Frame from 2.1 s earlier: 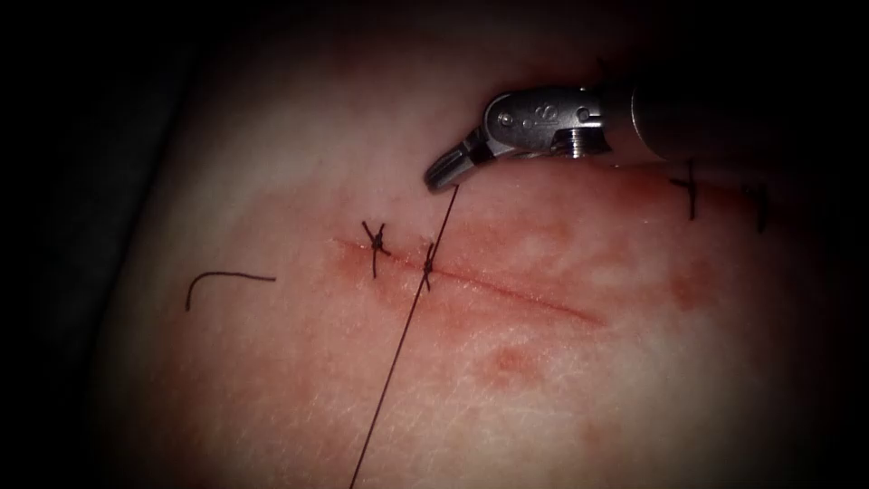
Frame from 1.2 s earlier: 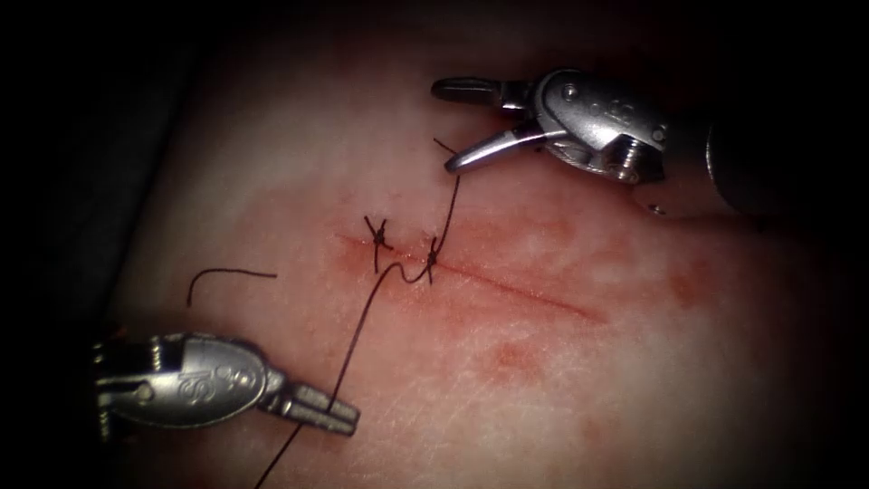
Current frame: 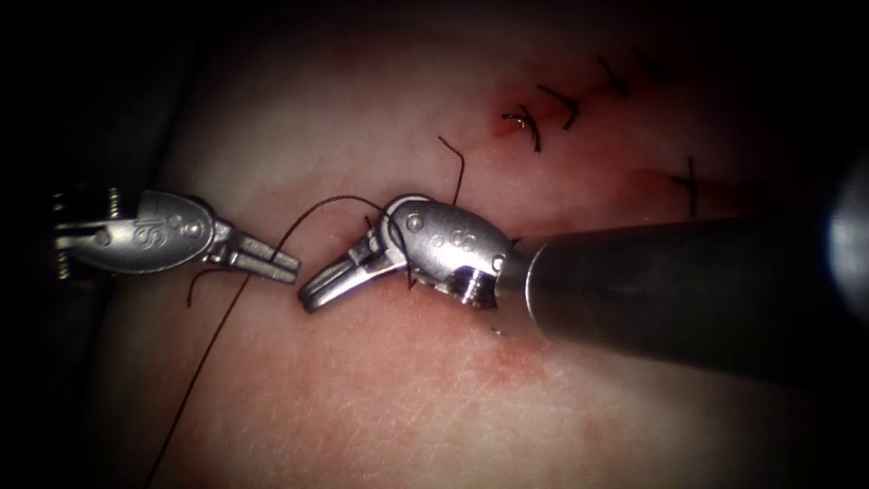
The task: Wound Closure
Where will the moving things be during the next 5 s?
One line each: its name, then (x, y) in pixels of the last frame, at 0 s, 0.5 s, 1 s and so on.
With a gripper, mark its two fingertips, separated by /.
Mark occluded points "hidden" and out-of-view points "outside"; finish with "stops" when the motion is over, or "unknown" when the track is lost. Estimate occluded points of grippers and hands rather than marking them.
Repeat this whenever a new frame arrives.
long black suture thread: (277, 255) (304, 262) (321, 291) (356, 293) (377, 294) (393, 296) (401, 296) (392, 296) (358, 280) (324, 264) (335, 206)
short black thread end: (458, 185) (459, 185) (459, 185) (459, 185) (467, 187) (475, 189) (472, 189) (461, 191) (450, 200) (440, 209) (424, 253)
left gripper: (299, 266)/(293, 280) (338, 240)/(333, 254) (385, 250)/(379, 265) (415, 263)/(410, 275) (437, 265)/(431, 278) (455, 264)/(449, 278) (464, 263)/(458, 276) (456, 258)/(451, 272) (431, 223)/(425, 237) (405, 189)/(399, 202) (413, 64)/(410, 73)
right gripper: (300, 295)/(308, 308) (315, 245)/(317, 259) (347, 180)/(347, 194) (380, 202)/(375, 213) (436, 186)/(412, 211) (487, 161)/(447, 198) (492, 152)/(455, 178) (470, 155)/(437, 175) (451, 181)/(430, 196) (432, 208)/(424, 217) (415, 253)/(407, 264)

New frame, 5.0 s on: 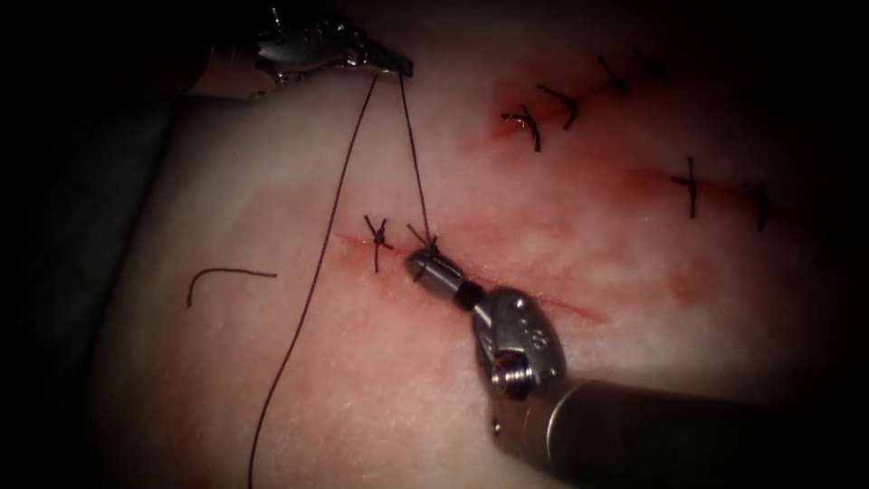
long black suture thread: (335, 206) (346, 197) (364, 190) (369, 187) (350, 184) (323, 183) (301, 224) (289, 262) (291, 277) (299, 285) (305, 286)
short black thread end: (424, 253) (421, 284) (418, 292) (421, 302) (416, 319) stops
left gripper: (413, 64)/(410, 73) (418, 16)/(415, 26) (436, 3)/(433, 11) (441, 1)/(439, 8) (416, 26)/(414, 34) (379, 98)/(376, 109) (360, 164)/(356, 180) (354, 197)/(350, 215) (360, 205)/(357, 224) (370, 207)/(367, 226) (376, 209)/(373, 229)
right gripper: (415, 253)/(407, 264) (410, 287)/(402, 297) (407, 289)/(399, 302) (409, 299)/(401, 310) (414, 311)/(395, 339) (460, 289)/(429, 342) (482, 259)/(452, 307) (460, 238)/(431, 287) (431, 222)/(400, 277) (409, 206)/(377, 265) (390, 198)/(363, 246)

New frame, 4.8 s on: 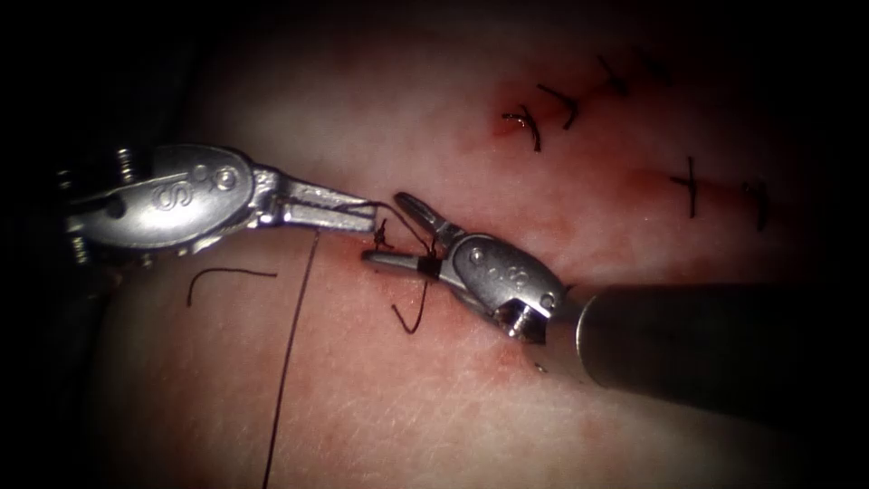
long black suture thread: (304, 291) (306, 279) (304, 278) (373, 290) (524, 301) (578, 305) (572, 288) (569, 292) (572, 285) stops
left gripper: (376, 208)/(373, 227) (376, 210)/(373, 231) (374, 217)/(371, 240) (451, 214)/(448, 235) (625, 154)/(623, 170) (711, 78)/(708, 89) (701, 57)/(694, 75) (661, 39)/(649, 105) (479, 86)/(479, 186) (387, 258)/(373, 369) (387, 269)/(382, 353)
right gripper: (396, 197)/(363, 257) (379, 200)/(363, 230) (374, 199)/(357, 232) (478, 198)/(445, 262) (660, 223)/(626, 283) (704, 259)/(667, 318) (680, 277)/(640, 335) (660, 280)/(619, 337) (664, 288)/(622, 346) (623, 274)/(580, 341) (566, 270)/(523, 342)

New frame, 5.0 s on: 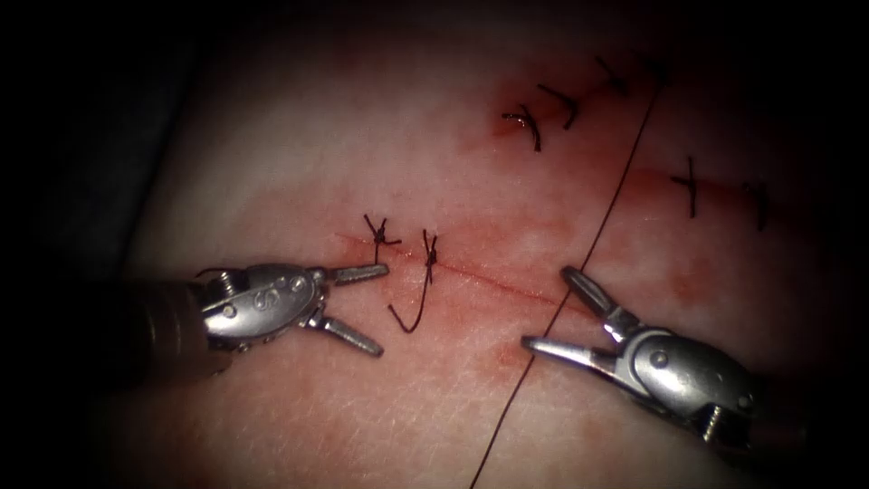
short black thread end: (411, 319) (411, 319) (411, 319) (411, 302) (410, 295) (409, 300) (411, 307) (376, 289) (289, 234) (277, 230) (273, 239)
left gripper: (387, 269)/(382, 353) (394, 283)/(388, 341) (407, 316)/(405, 329) (405, 292)/(403, 305) (405, 285)/(403, 299) (408, 293)/(405, 307) (411, 303)/(408, 318) (376, 285)/(373, 299) (287, 227)/(285, 238) (312, 274)/(311, 296) (374, 343)/(376, 384)
right gripper: (566, 270)/(523, 342) (538, 268)/(497, 340) (524, 274)/(487, 345) (478, 280)/(450, 351) (429, 263)/(403, 330) (391, 237)/(371, 302) (369, 232)/(358, 275) (399, 251)/(387, 277) (490, 272)/(465, 333) (528, 264)/(497, 331) (574, 243)/(537, 310)

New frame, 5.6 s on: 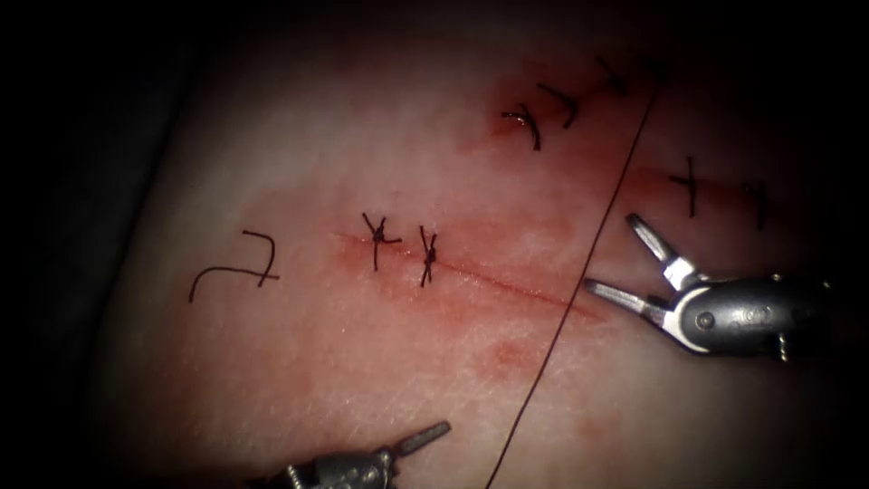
long black suture thread: (578, 285) (578, 285) (593, 296) (545, 273) (525, 252) (488, 245) (416, 239) (405, 228) (363, 174) stops
left gripper: (448, 427)/(455, 487) (492, 415)/(511, 487) (534, 361)/(541, 385) (640, 139)/(641, 149) (652, 30)/(654, 42) (506, 80)/(531, 185) (388, 67)/(420, 181) (332, 16)/(358, 100) (220, 18)/(247, 89) (181, 121)/(205, 206) (346, 278)/(322, 406)
right gripper: (630, 217)/(585, 284) (609, 229)/(565, 294) (626, 242)/(580, 308) (651, 290)/(603, 351) (639, 308)/(592, 367) (624, 315)/(576, 374) (609, 321)/(561, 380) (605, 327)/(556, 388) (601, 328)/(552, 388) stops

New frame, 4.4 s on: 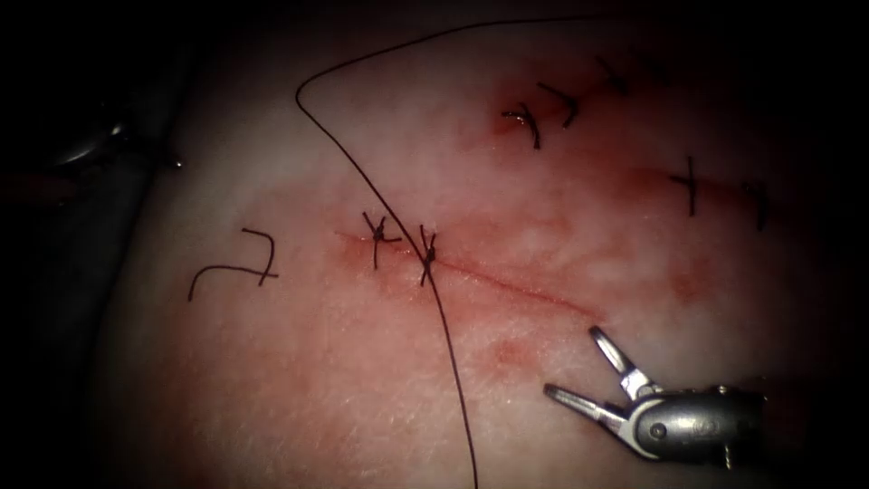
long black suture thread: (363, 174) (363, 174) (363, 174) (363, 174) (366, 174) (385, 173) (376, 149) (368, 113) (355, 104) (346, 100) (346, 98)
curved metal suture needle: hidden hidden hidden hidden hidden hidden (483, 478) (477, 401) (474, 372) (472, 364) (472, 364)
left gripper: (148, 90)/(182, 166) (313, 247)/(298, 366) (462, 369)/(431, 472) (521, 433)/(495, 487) (515, 402)/(496, 460) (494, 291)/(487, 313) (439, 124)/(435, 136) (412, 35)/(409, 46) (350, 9)/(359, 58) (307, 0)/(323, 77) outside
right gripper: (595, 329)/(546, 388) (596, 328)/(548, 388) (598, 326)/(551, 387) (600, 326)/(553, 386) (602, 328)/(554, 389) (602, 329)/(554, 390) (602, 331)/(554, 392) (600, 333)/(553, 394) (589, 337)/(543, 402) (559, 337)/(514, 401) (509, 321)/(458, 379)

